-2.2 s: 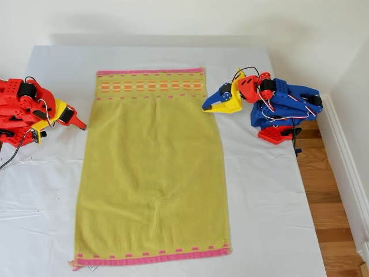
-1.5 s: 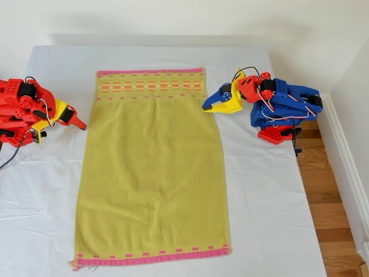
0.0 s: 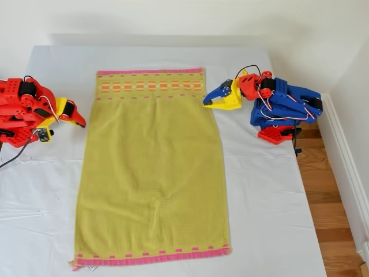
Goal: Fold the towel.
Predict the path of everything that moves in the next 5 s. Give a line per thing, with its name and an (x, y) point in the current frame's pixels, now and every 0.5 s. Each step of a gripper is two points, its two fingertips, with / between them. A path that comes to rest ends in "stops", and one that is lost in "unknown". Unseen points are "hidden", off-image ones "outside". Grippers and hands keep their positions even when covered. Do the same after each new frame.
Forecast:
left gripper: (82, 127)/(85, 126) (74, 113)/(76, 112) (65, 100)/(67, 98) (98, 81)/(102, 75) (95, 75)/(104, 60) (95, 80)/(105, 63) (107, 68)/(110, 59) (106, 72)/(110, 62) (105, 77)/(109, 65) (105, 80)/(109, 67) (104, 82)/(108, 69)
right gripper: (204, 106)/(204, 103) (215, 91)/(215, 88) (227, 77)/(227, 73) (212, 62)/(212, 56) (215, 66)/(215, 55) (207, 76)/(206, 63) (195, 73)/(195, 62) (193, 74)/(193, 62) (192, 74)/(191, 62) stops

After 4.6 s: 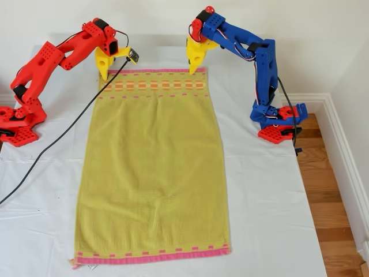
left gripper: (105, 80)/(109, 68) (104, 82)/(108, 69) (101, 81)/(104, 75) (102, 82)/(105, 77) (106, 81)/(108, 76) (110, 79)/(113, 75) stops
right gripper: (191, 74)/(190, 62) (191, 74)/(190, 62) (191, 74)/(190, 62) (191, 74)/(190, 62) (190, 77)/(189, 65) (188, 81)/(188, 68) (197, 79)/(196, 67) (207, 80)/(206, 68) (205, 81)/(204, 70) (202, 81)/(201, 71) (198, 80)/(198, 71)

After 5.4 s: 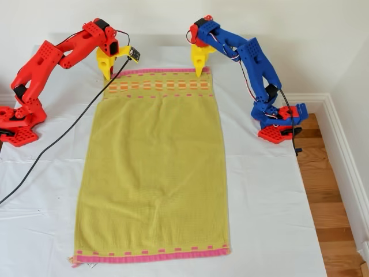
green towel with pink trim: (155, 170) (155, 170) (154, 168) (153, 165) (153, 172) (152, 189) (152, 193) (152, 197) (151, 203) (152, 211) (150, 217)
left gripper: (109, 80)/(111, 77) (108, 81)/(110, 77) (103, 78)/(106, 75) (99, 69)/(102, 65) (91, 82)/(95, 78) (76, 122)/(80, 119) (76, 152)/(79, 149) (75, 191)/(78, 188) (74, 221)/(78, 218) (74, 241)/(80, 238) (70, 257)/(78, 255)
right gripper: (198, 77)/(198, 72) (199, 75)/(199, 71) (196, 72)/(196, 68) (197, 65)/(197, 62) (202, 85)/(202, 81) (201, 121)/(200, 117) (204, 154)/(203, 149) (205, 188)/(204, 183) (208, 214)/(207, 209) (213, 233)/(213, 228) (223, 248)/(221, 236)

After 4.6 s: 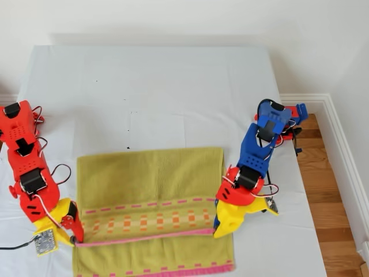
green towel with pink trim: (153, 213) (149, 218) (147, 222) stops
left gripper: (74, 245)/(80, 242) (69, 260)/(78, 259) (59, 275)/(77, 275) (50, 266)/(81, 261) (57, 245)/(77, 243) (64, 221)/(72, 220) (62, 186)/(67, 177) (66, 181)/(70, 174) (69, 175)/(72, 170) (73, 183)/(76, 172) (76, 190)/(80, 174)
right gripper: (214, 237)/(214, 232) (226, 251)/(222, 237) (229, 259)/(223, 238) (231, 236)/(227, 215) (225, 203)/(223, 189) (218, 176)/(217, 166) (212, 174)/(210, 163) (208, 177)/(207, 165) (206, 179)/(205, 166) (202, 181)/(202, 168) (199, 184)/(199, 169)

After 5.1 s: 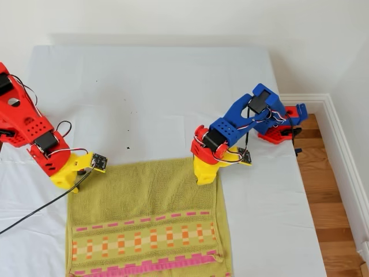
green towel with pink trim: (147, 222) (148, 221) (148, 221) (138, 218) (130, 216) (130, 216) (130, 216) (130, 216) (130, 215) (139, 195) (148, 175)
left gripper: (77, 192)/(81, 174) (82, 185)/(86, 174) (82, 185)/(85, 176) (75, 176)/(79, 169) (70, 170)/(74, 163) (70, 170)/(74, 163) (70, 170)/(73, 163) (69, 170)/(73, 163) (69, 170)/(73, 164) (74, 150)/(78, 145) (79, 130)/(82, 125)
right gripper: (198, 184)/(198, 169) (198, 184)/(198, 169) (195, 182)/(195, 167) (196, 174)/(196, 162) (195, 167)/(194, 157) (185, 168)/(184, 156) (189, 174)/(188, 160) (183, 176)/(182, 168) (182, 174)/(181, 168) (192, 151)/(191, 145) (202, 128)/(201, 123)

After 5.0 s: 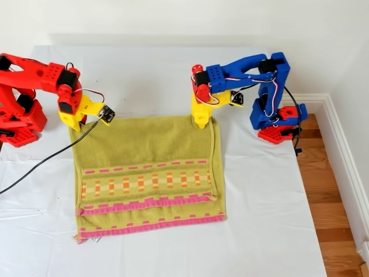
green towel with pink trim: (148, 175) (152, 182) (152, 193) (152, 198) (152, 200) (152, 200) (153, 200) (156, 201) stops
left gripper: (79, 130)/(82, 125) (77, 146)/(81, 142) (74, 167)/(78, 162) (76, 189)/(81, 184) (77, 203)/(88, 197) (85, 216)/(108, 202) (88, 214)/(115, 192) (83, 201)/(111, 175) (78, 191)/(105, 159) (78, 189)/(105, 156) (78, 189)/(105, 155)
right gripper: (202, 128)/(201, 123) (209, 143)/(208, 137) (210, 169)/(210, 164) (210, 197)/(209, 192) (209, 215)/(208, 208) (209, 220)/(208, 213) (212, 209)/(211, 201) (217, 188)/(215, 181) (215, 204)/(213, 196) (207, 211)/(201, 199) (205, 181)/(200, 174)

